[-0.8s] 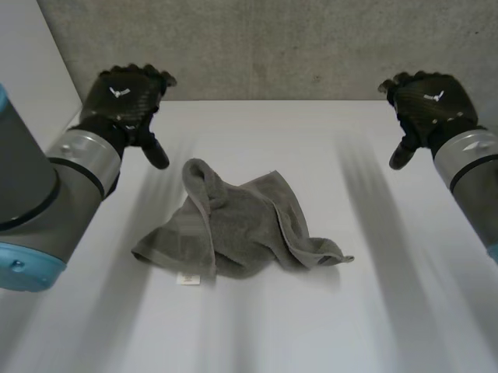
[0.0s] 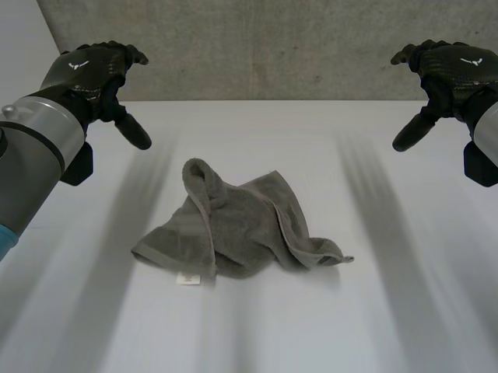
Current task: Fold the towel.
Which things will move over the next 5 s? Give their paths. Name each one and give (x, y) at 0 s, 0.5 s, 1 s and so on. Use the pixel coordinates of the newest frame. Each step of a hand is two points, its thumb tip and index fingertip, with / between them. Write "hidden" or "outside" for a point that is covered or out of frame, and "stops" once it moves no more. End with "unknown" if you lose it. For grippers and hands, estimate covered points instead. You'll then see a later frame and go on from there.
gray towel: (237, 226) (237, 226) (237, 225) (241, 222) (246, 220) (251, 221) (253, 145) (254, 78) (261, 187) (265, 186) (267, 186)
left hand: (146, 145)/(146, 61) (181, 189)/(185, 117) (206, 199)/(206, 133) (222, 191)/(221, 126) (208, 197)/(206, 140) (180, 204)/(183, 163) (139, 133)/(147, 107) (111, 79)/(121, 59) (149, 209)/(163, 174) (141, 215)/(156, 181) (135, 219)/(148, 186)
right hand: (397, 148)/(392, 61) (348, 231)/(330, 152) (327, 263)/(309, 208) (340, 255)/(323, 216) (354, 248)/(336, 211) (366, 245)/(346, 209) (391, 162)/(373, 128) (407, 97)/(393, 65) (389, 234)/(369, 203) (408, 229)/(392, 200) (419, 221)/(403, 194)

